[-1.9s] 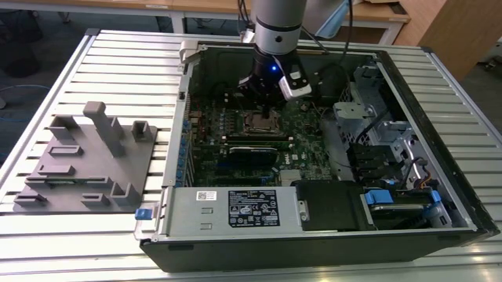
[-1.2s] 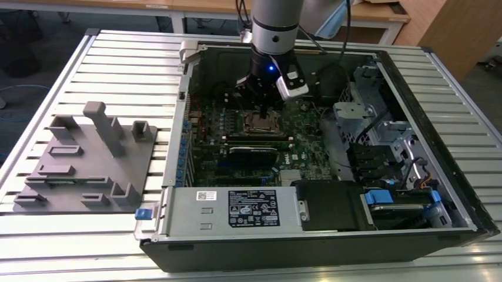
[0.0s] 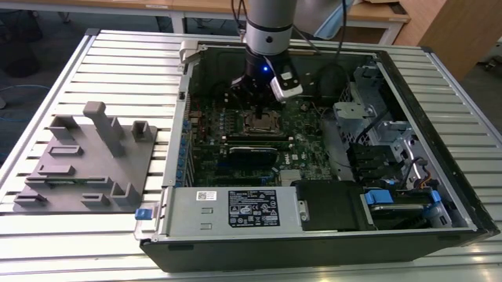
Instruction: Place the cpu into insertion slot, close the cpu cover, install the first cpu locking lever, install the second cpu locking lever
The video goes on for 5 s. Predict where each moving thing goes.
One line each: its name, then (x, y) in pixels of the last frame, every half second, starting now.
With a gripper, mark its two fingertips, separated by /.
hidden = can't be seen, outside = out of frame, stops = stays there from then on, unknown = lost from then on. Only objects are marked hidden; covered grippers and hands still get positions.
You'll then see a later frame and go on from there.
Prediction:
gripper: (260, 121)/(260, 121) (258, 121)/(258, 121) (256, 122)/(256, 122) (256, 122)/(256, 122) (255, 122)/(255, 122) (254, 123)/(254, 123) (254, 123)/(253, 123) (252, 124)/(252, 124) stops

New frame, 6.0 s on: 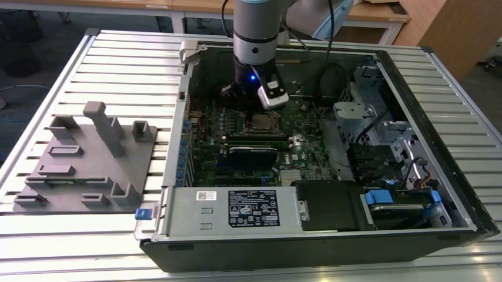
gripper: (250, 126)/(250, 126) (251, 125)/(250, 125) (251, 122)/(251, 122) (251, 121)/(251, 121) (251, 121)/(251, 121) (252, 121)/(252, 121) (255, 121)/(255, 121) (259, 121)/(259, 121) (262, 121)/(262, 121) stops

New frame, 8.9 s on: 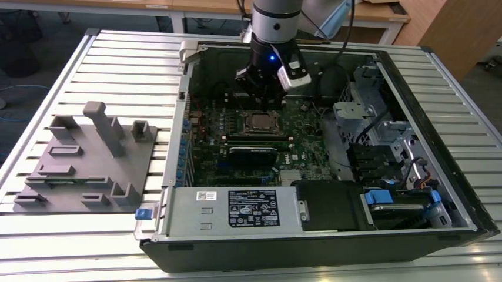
gripper: (264, 114)/(264, 114) (264, 114)/(264, 114) (260, 114)/(260, 114) (256, 114)/(256, 114) (251, 115)/(251, 115) (246, 115)/(246, 115) (242, 115)/(241, 115) (241, 115)/(241, 115) (241, 113)/(241, 113) stops

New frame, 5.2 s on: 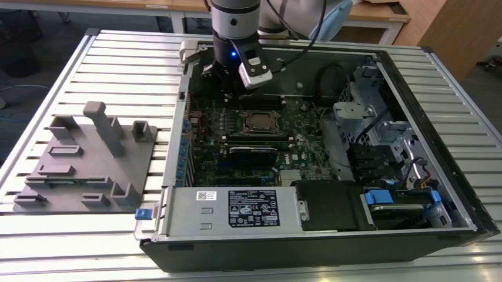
gripper: (237, 111)/(237, 111) (235, 111)/(235, 111) (234, 111)/(234, 111) (234, 111)/(234, 111) (234, 109)/(234, 109) (234, 109)/(234, 109) (232, 110)/(231, 110) (231, 108)/(230, 108) (230, 105)/(230, 105) (230, 102)/(230, 102) (230, 100)/(229, 100)

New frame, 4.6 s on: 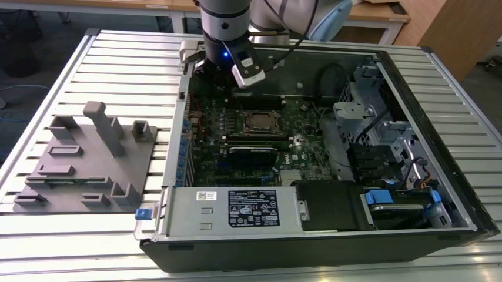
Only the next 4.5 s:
metal cpu locking lever: (238, 103) (238, 102) (238, 102) (240, 101) (242, 100) (244, 100) (254, 103) stops
gripper: (230, 102)/(230, 102) (230, 100)/(229, 100) (230, 99)/(229, 99) (232, 99)/(232, 99) (237, 99)/(237, 99) (242, 99)/(242, 99) (247, 99)/(247, 99) stops

